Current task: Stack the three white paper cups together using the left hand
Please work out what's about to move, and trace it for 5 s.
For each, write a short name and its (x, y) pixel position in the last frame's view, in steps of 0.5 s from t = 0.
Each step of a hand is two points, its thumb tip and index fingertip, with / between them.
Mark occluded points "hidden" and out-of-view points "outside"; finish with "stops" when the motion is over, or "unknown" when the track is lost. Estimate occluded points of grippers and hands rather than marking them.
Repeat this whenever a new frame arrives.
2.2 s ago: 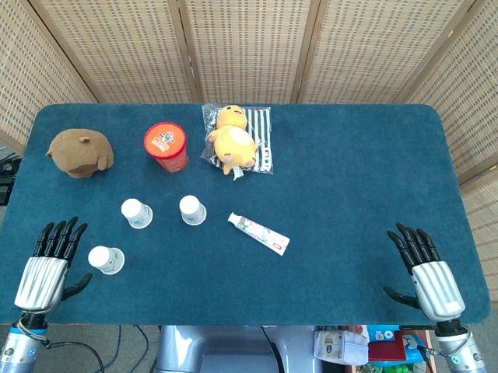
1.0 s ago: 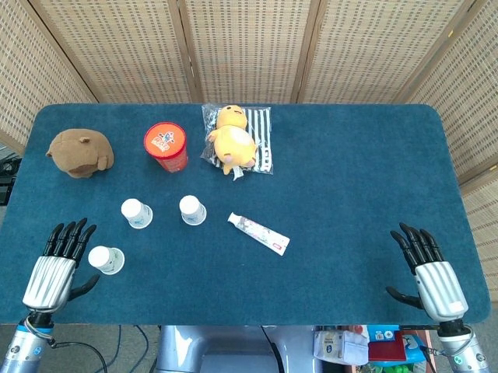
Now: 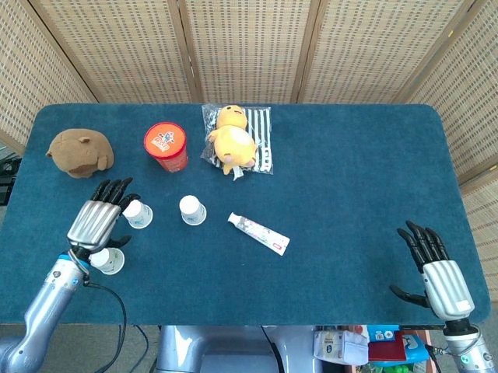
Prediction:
white paper cup: (192, 210) (192, 210) (192, 210) (192, 210) (190, 207) (156, 205) (115, 203) (117, 207) (124, 206) (129, 207) (135, 211)
left robot hand: (129, 237)/(139, 197) (154, 222)/(165, 183) (178, 222)/(191, 184) (187, 220)/(197, 188) (183, 217)/(193, 186) (146, 216)/(157, 184) (103, 216)/(114, 184) (106, 219)/(115, 187) (113, 218)/(123, 186) (118, 217)/(129, 179) (126, 220)/(140, 172)
right robot hand: (391, 287)/(398, 229) (397, 283)/(408, 225) (403, 280)/(417, 222) (408, 276)/(424, 219) (410, 276)/(427, 218) (408, 277)/(424, 219) (404, 279)/(418, 221) stops

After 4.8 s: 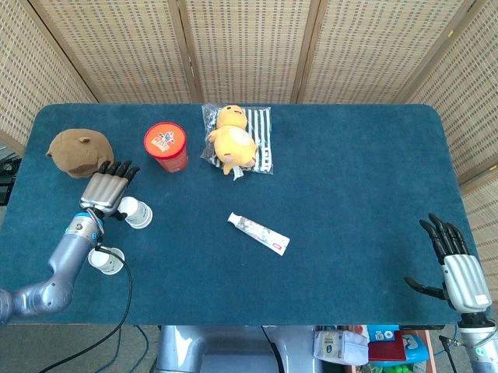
white paper cup: (107, 260) (107, 260) (107, 260) (107, 260) (107, 260) (106, 258) (105, 240) (111, 211) (119, 201) (126, 203) (132, 208)
left robot hand: (125, 215)/(138, 169) (126, 226)/(142, 177) (96, 272)/(110, 232) (81, 284)/(90, 244) (89, 275)/(100, 239) (95, 271)/(104, 241) (96, 254)/(103, 224) (103, 225)/(108, 193) (110, 213)/(116, 183) (117, 216)/(124, 185) (121, 217)/(130, 179)

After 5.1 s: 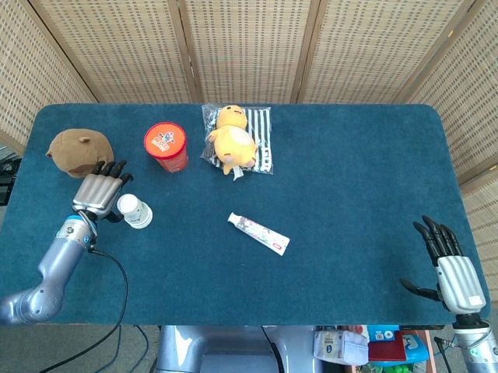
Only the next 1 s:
left robot hand: (122, 217)/(132, 178) (126, 214)/(136, 166) (128, 256)/(132, 206)

